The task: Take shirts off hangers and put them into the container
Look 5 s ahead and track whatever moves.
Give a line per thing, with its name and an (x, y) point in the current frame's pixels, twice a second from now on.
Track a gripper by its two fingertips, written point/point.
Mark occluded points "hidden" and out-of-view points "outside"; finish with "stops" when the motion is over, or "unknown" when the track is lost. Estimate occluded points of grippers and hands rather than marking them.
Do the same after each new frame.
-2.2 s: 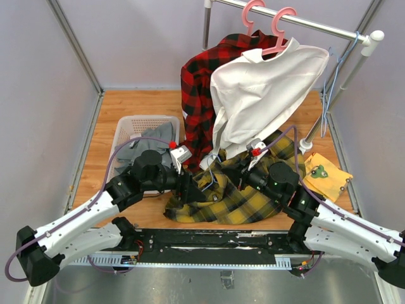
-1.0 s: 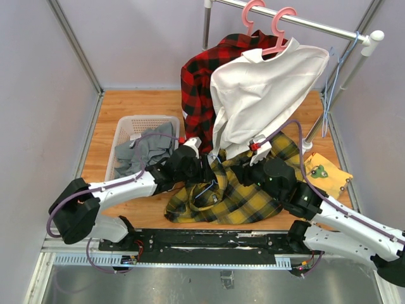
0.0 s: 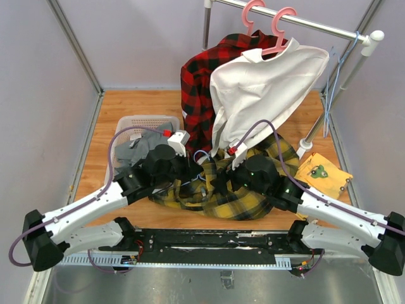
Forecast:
yellow plaid shirt: (231, 181) (229, 183) (229, 183) (227, 183) (224, 184) (223, 184) (223, 185) (223, 186) stops
blue wire hanger: (200, 181) (198, 184) (195, 184) (194, 180) (193, 175) (193, 172) (194, 174) (198, 180) (207, 196) (210, 194) (218, 192)
robot's left gripper: (202, 168)/(202, 168) (199, 174)/(199, 175) (195, 173)/(195, 174) (186, 167)/(186, 167) (172, 163)/(172, 163) (169, 160)/(170, 160) (172, 159)/(172, 159) (184, 164)/(184, 164) (203, 178)/(204, 178) (201, 175)/(202, 176) (188, 167)/(202, 177)
robot's right gripper: (211, 181)/(226, 168) (200, 183)/(214, 168) (215, 171)/(216, 170) (227, 172)/(228, 171) (243, 164)/(244, 163) (244, 170)/(245, 169) (254, 172)/(266, 165) (243, 182)/(258, 167) (223, 207)/(230, 186) (219, 198)/(220, 193) (234, 192)/(234, 191)

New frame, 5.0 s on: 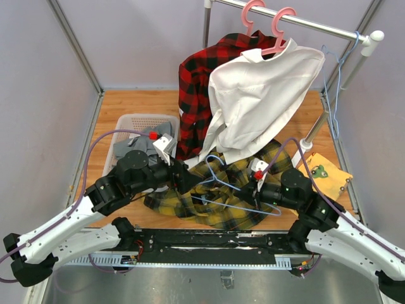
blue wire hanger: (219, 192) (244, 192) (248, 193) (246, 193) (243, 197) (236, 204) (239, 205) (231, 194) (231, 170) (233, 150) (215, 136)
robot's left gripper: (188, 167)/(202, 178) (193, 170)/(205, 184) (194, 175)/(194, 175) (169, 170)/(174, 171) (180, 167)/(193, 181) (193, 191)/(194, 214) (195, 196)/(196, 204) (191, 201)/(191, 201) (190, 181)/(190, 182) (192, 168)/(192, 168) (183, 159)/(183, 160)
robot's right gripper: (234, 192)/(235, 191) (258, 195)/(258, 194) (262, 199)/(263, 198) (268, 199)/(268, 198) (257, 202)/(257, 201) (252, 209)/(252, 207) (255, 209)/(256, 208) (254, 204)/(257, 192) (269, 180)/(289, 166) (281, 188)/(300, 177) (278, 187)/(298, 177)

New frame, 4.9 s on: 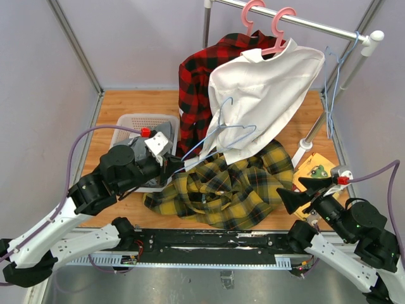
blue wire hanger: (216, 137) (206, 130) (224, 118) (249, 105) (281, 86) (289, 68) (302, 63) (305, 68) (308, 74) (307, 76) (305, 76)
robot's left gripper: (184, 161)/(184, 161) (179, 154)/(179, 154) (188, 151)/(189, 151) (217, 137)/(218, 137) (258, 109)/(258, 109) (266, 97)/(266, 97) (280, 92)/(280, 92) (284, 100)/(292, 105) (249, 114)/(270, 133) (203, 150)/(222, 167) (193, 164)/(211, 179)
robot's right gripper: (278, 187)/(299, 177) (263, 191)/(284, 179) (254, 192)/(274, 179) (252, 191)/(272, 178) (252, 190)/(272, 177) (252, 190)/(272, 177) (251, 190)/(272, 177) (251, 190)/(271, 177) (251, 190)/(272, 177) (251, 188)/(271, 174) (243, 175)/(264, 164)

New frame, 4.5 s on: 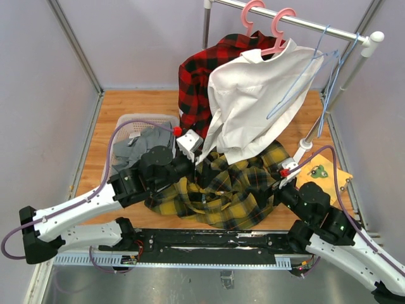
yellow plaid shirt: (226, 188) (226, 188) (226, 188) (229, 190) (222, 187) (200, 169) (163, 138) (157, 147) (159, 150) (156, 157) (154, 159)
white plastic basket: (142, 153) (142, 153) (142, 153) (142, 153) (142, 153) (142, 153) (142, 153) (142, 153) (143, 154) (143, 162) (142, 165)
robot's left gripper: (202, 153)/(220, 169) (194, 164)/(212, 179) (213, 173)/(229, 188) (218, 184)/(233, 196) (218, 189)/(220, 190) (186, 146)/(187, 146) (124, 100)/(125, 100) (130, 120)/(131, 120) (153, 142)/(154, 141) (154, 153)/(158, 150) (119, 109)/(140, 100)
robot's right gripper: (250, 187)/(270, 174) (243, 174)/(265, 164) (249, 175)/(270, 165) (256, 176)/(278, 167) (260, 177)/(282, 168) (261, 176)/(284, 168) stops

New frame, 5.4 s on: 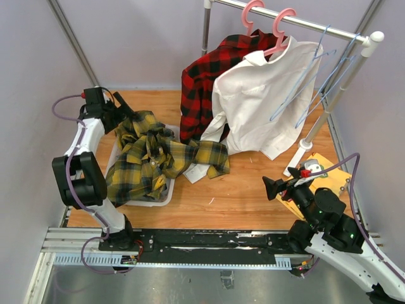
robot's left gripper: (117, 124)/(132, 112) (111, 132)/(122, 117) (121, 125)/(121, 125) (115, 105)/(115, 105) (151, 158)/(151, 158) (141, 154)/(152, 147) (139, 137)/(154, 133) (199, 163)/(216, 166) (212, 166)/(232, 166) (210, 164)/(228, 163) (215, 166)/(215, 166)

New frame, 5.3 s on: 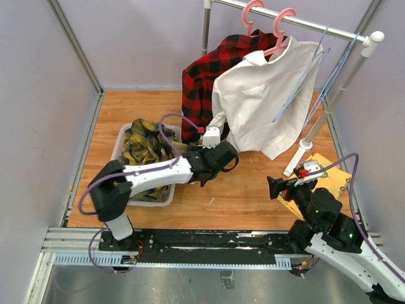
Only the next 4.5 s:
yellow plaid shirt: (156, 158) (148, 160) (148, 162) (153, 160) (155, 158) stops
white plastic basket: (144, 165) (144, 165) (144, 165) (151, 162) (154, 160) stops
robot's left gripper: (213, 158)/(213, 158) (160, 124)/(160, 124) (133, 161)/(133, 160) (140, 166)/(152, 156) (125, 145)/(142, 131) (129, 159)/(143, 144) (143, 182)/(155, 165) (150, 182)/(162, 166) (148, 170)/(162, 156) (152, 176)/(166, 162)
robot's right gripper: (269, 176)/(293, 168) (269, 175)/(294, 168) (269, 175)/(294, 168) (270, 175)/(295, 168) (267, 173)/(292, 165) (259, 171)/(284, 162) (259, 171)/(284, 161) (261, 170)/(286, 161) (263, 171)/(288, 162) (267, 170)/(292, 163)

